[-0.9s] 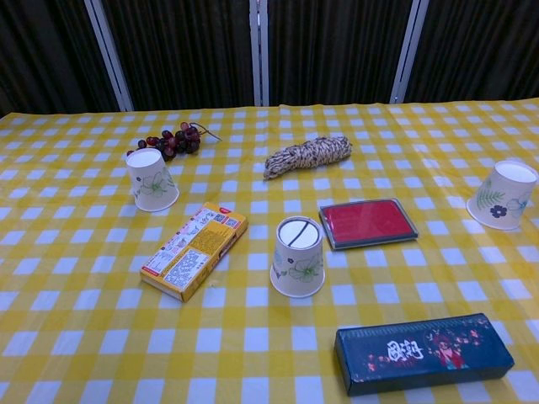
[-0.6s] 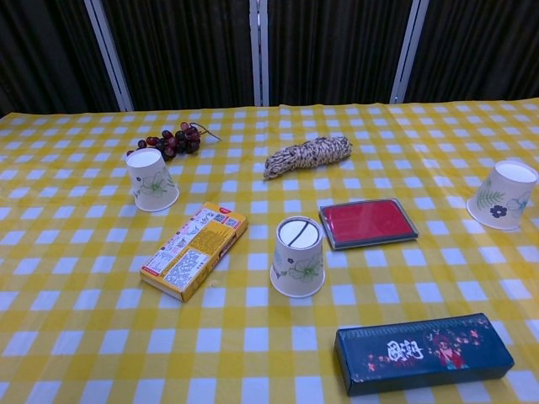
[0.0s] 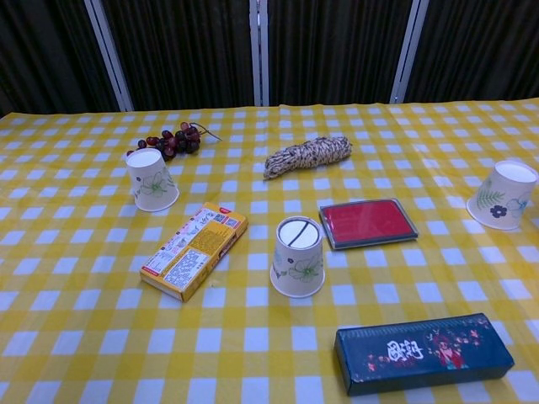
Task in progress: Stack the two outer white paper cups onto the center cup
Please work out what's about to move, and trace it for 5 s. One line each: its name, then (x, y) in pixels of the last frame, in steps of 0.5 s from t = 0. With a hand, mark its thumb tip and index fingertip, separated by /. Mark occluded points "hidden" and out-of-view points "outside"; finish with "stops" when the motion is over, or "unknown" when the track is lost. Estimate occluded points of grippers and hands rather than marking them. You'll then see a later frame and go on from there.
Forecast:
white paper cup with fern and dark flower print: (503, 194) (503, 194) (503, 194) (472, 165) (385, 161) (334, 193) (314, 208) (301, 240) (298, 247) stops
right robot hand: outside (537, 188)/(504, 138) (524, 188)/(500, 158) (495, 159)/(470, 131) (414, 151)/(377, 120) (360, 186)/(321, 153) (336, 202)/(298, 168) (356, 228)/(281, 144) (475, 188)/(401, 83) outside outside

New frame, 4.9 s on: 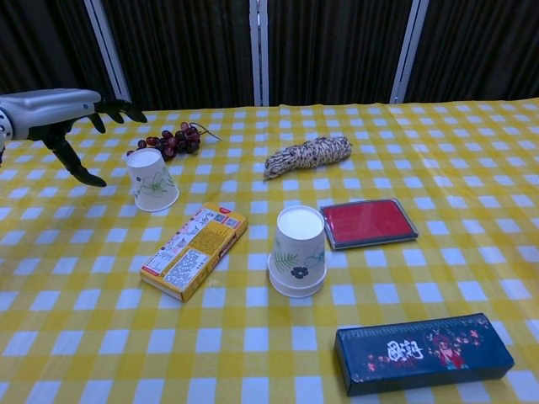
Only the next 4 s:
white paper cup with green flower print: (152, 180) (152, 180) (180, 158) (219, 148) (288, 185) (297, 200) (301, 229) (300, 249) (300, 250)
left robot hand: (104, 183)/(146, 120) (141, 182)/(161, 151) (167, 157)/(185, 124) (204, 147)/(224, 110) (273, 185)/(302, 146) (284, 201)/(314, 163) (286, 234)/(323, 195) (250, 225)/(311, 149) (96, 181)/(139, 73)

